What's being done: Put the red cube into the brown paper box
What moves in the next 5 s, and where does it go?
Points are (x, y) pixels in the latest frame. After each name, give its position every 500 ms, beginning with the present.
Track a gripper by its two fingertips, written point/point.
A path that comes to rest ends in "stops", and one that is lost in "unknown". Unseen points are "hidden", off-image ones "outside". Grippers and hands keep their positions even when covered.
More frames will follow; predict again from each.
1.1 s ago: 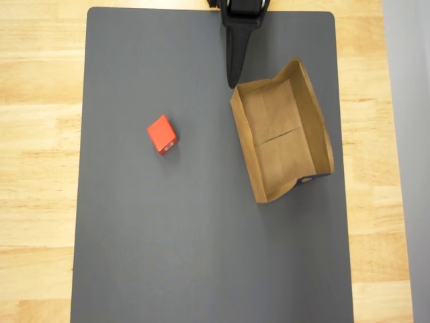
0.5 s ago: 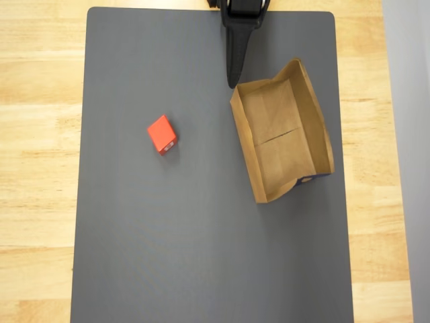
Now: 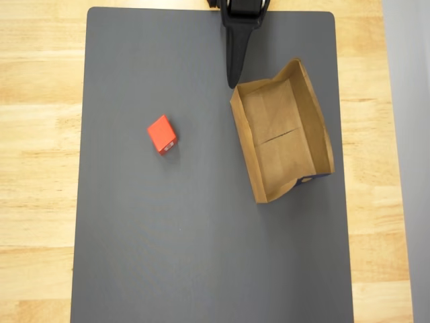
black robot gripper: (232, 87)/(231, 84) (232, 87)/(231, 84) (232, 87)/(231, 84) (232, 87)/(231, 84) (232, 87)/(231, 84) (231, 92)/(230, 88) (224, 103)/(224, 97) (185, 127)/(179, 104) (169, 130)/(164, 102) (160, 145)/(155, 113) (156, 153)/(153, 121)

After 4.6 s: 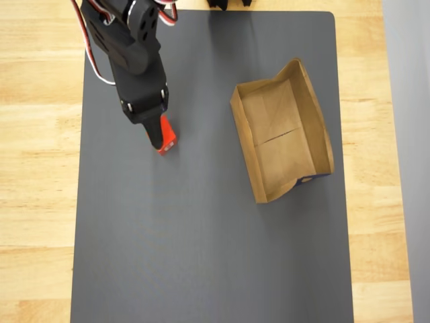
red cube: (163, 135) (158, 138) (153, 141) (161, 143) (218, 140) (268, 134) (291, 156) (304, 168) stops
black robot gripper: (159, 148)/(154, 116) (155, 155)/(152, 122) (151, 161)/(151, 127) (160, 165)/(159, 131) (220, 160)/(207, 127) (266, 141)/(246, 113) (273, 136)/(248, 113) (262, 127)/(243, 110) (227, 110)/(226, 105) (229, 93)/(228, 90) (230, 93)/(229, 90)

